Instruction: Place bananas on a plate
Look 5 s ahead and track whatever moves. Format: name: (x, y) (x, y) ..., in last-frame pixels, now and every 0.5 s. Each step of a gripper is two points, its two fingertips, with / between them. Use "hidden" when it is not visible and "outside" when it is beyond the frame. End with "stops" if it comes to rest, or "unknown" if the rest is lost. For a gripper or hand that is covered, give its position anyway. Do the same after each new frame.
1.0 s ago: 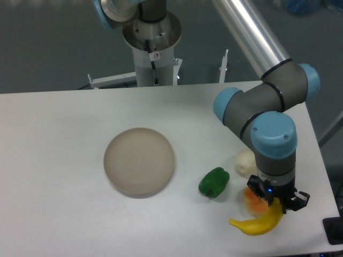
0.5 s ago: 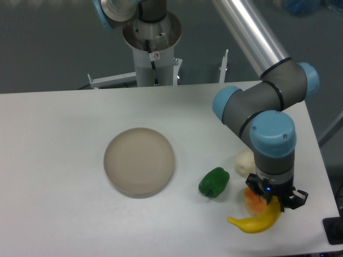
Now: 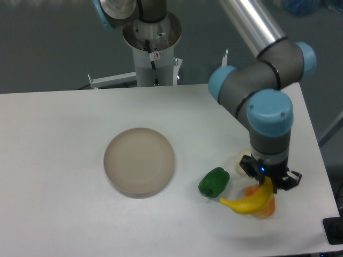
yellow banana: (255, 196) (227, 171) (191, 161) (154, 158) (142, 159) (133, 159) stops
gripper: (276, 191)/(264, 186) (246, 163)/(234, 158) (206, 152)/(194, 149) (166, 147)/(155, 145) (149, 152)/(139, 149) (146, 152)/(136, 149) (146, 154)/(137, 151) (147, 155)/(137, 152) (157, 156)/(133, 150) (189, 156)/(160, 152) (237, 160)/(204, 155)

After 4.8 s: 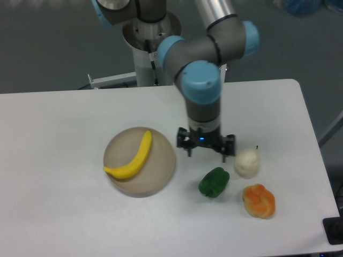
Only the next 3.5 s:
gripper: (222, 158)/(191, 153) (263, 162)/(229, 156) (290, 179)/(255, 171) (299, 200)/(264, 188) (297, 208)/(262, 195) (294, 211)/(259, 196) (294, 213)/(259, 198) (290, 217)/(256, 202)

